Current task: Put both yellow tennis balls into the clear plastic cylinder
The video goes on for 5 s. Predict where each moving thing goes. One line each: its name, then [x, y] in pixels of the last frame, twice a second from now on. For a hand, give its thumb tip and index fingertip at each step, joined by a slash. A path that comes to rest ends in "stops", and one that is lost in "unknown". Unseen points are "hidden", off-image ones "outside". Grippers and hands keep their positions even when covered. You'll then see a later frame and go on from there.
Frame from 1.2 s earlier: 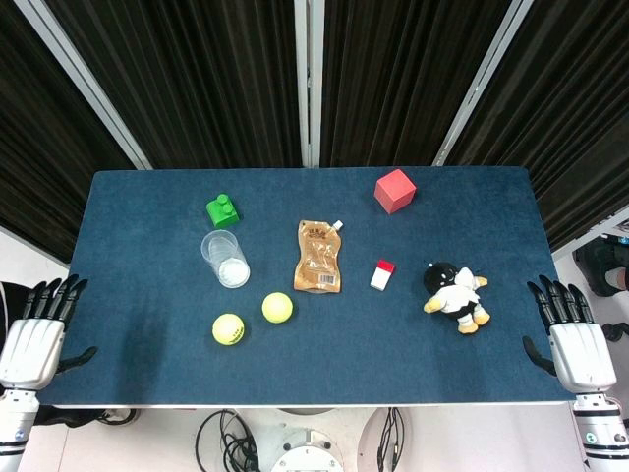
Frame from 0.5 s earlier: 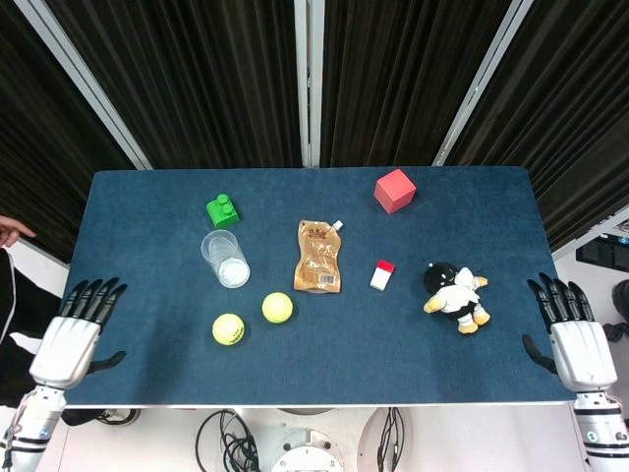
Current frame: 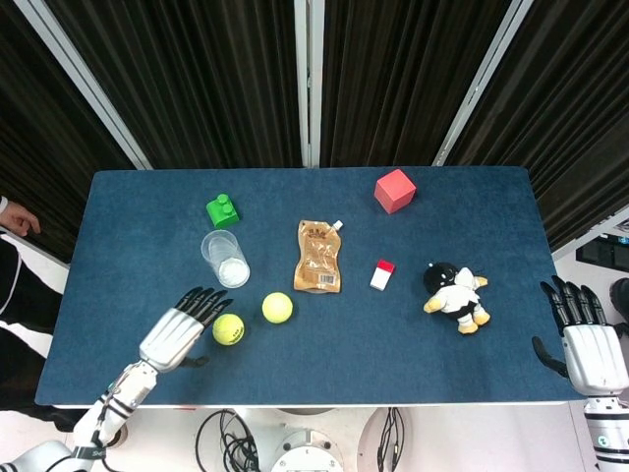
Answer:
yellow tennis ball with logo: [228, 329] [229, 330] [225, 333] [213, 321] [205, 277] [206, 249] [215, 252] [228, 263] stops
left robot hand: [207, 359]/[232, 300] [221, 357]/[245, 305] [222, 354]/[241, 314] [216, 340]/[229, 305] [213, 295]/[220, 259] [216, 267]/[220, 231] [220, 262]/[227, 221] [237, 282]/[251, 241] [262, 323]/[285, 286] [265, 327]/[287, 293] [268, 330]/[288, 298]
right robot hand: [535, 337]/[542, 282] [544, 337]/[553, 282] [545, 336]/[556, 281] [544, 336]/[555, 280] [540, 336]/[550, 280] [542, 335]/[551, 279] [546, 333]/[557, 277] [548, 333]/[559, 277] [552, 334]/[564, 278] [557, 333]/[570, 277] [560, 332]/[574, 275]
human hand: [26, 230]/[39, 233] [22, 257]/[35, 260] [13, 278]/[24, 281] [15, 268]/[23, 273] [21, 255]/[27, 261] [19, 267]/[24, 273] [11, 280]/[16, 286] [12, 271]/[16, 277] [18, 263]/[24, 270] [15, 274]/[20, 282] [12, 281]/[17, 289]

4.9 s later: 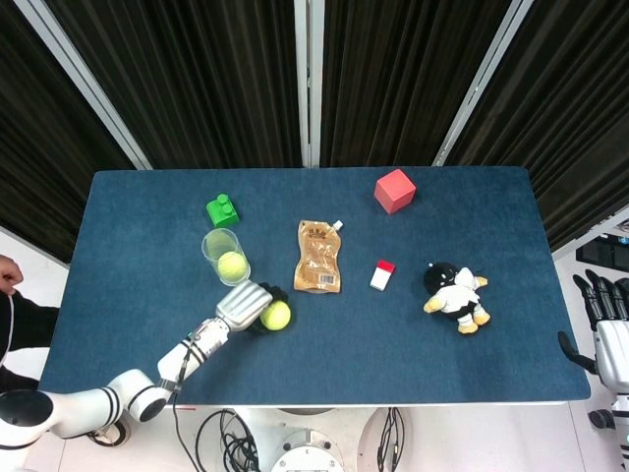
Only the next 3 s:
plain yellow tennis ball: [275, 315] [282, 316] [235, 257] [204, 240] [219, 249] [227, 254] [225, 254]
left robot hand: [266, 329]/[287, 298] [272, 332]/[294, 299] [232, 277]/[243, 237] [204, 260]/[210, 221] [207, 259]/[215, 212] [170, 288]/[170, 230] [107, 336]/[92, 272]
right robot hand: [560, 331]/[574, 275] [561, 332]/[574, 275] [555, 334]/[568, 277] [557, 332]/[570, 275] [555, 334]/[568, 276] [549, 335]/[561, 277] [540, 337]/[548, 279]
human hand: [11, 284]/[16, 292] [15, 267]/[21, 274] [15, 265]/[21, 272] [10, 281]/[15, 289] stops

